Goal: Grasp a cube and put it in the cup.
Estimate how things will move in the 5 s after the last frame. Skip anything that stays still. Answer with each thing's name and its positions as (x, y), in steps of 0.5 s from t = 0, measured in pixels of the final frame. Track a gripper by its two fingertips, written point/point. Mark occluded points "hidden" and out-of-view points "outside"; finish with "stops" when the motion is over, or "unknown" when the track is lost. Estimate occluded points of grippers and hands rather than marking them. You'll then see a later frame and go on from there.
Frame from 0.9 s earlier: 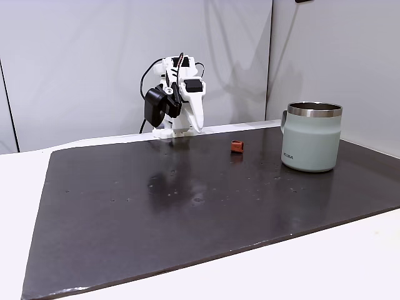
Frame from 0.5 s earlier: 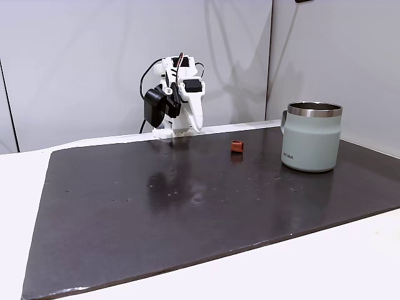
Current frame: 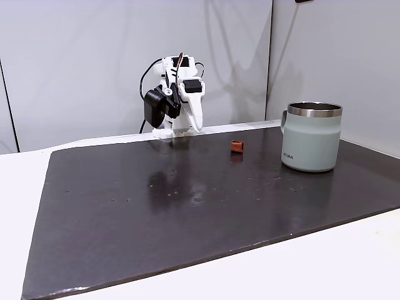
gripper: (199, 134)/(199, 134) (212, 96)/(212, 96) (222, 98)/(222, 98) (240, 113)/(240, 113) (238, 121)/(238, 121) (236, 122)/(236, 122) (235, 125)/(250, 129) (233, 134)/(250, 140) (230, 145)/(247, 151) (231, 151)/(246, 156) (231, 151)/(235, 152)

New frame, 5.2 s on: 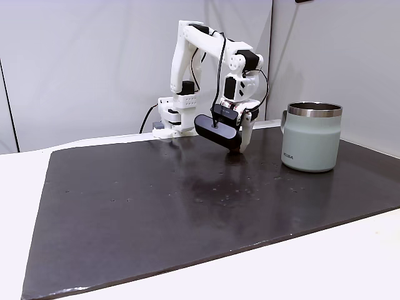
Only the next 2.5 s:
small red-brown cube: (234, 147) (238, 117) (242, 91) (267, 87) (287, 87) (304, 88)
gripper: (231, 150)/(235, 152) (235, 121)/(239, 122) (237, 97)/(242, 97) (261, 93)/(266, 92) (295, 93)/(300, 91) (301, 94)/(306, 92)

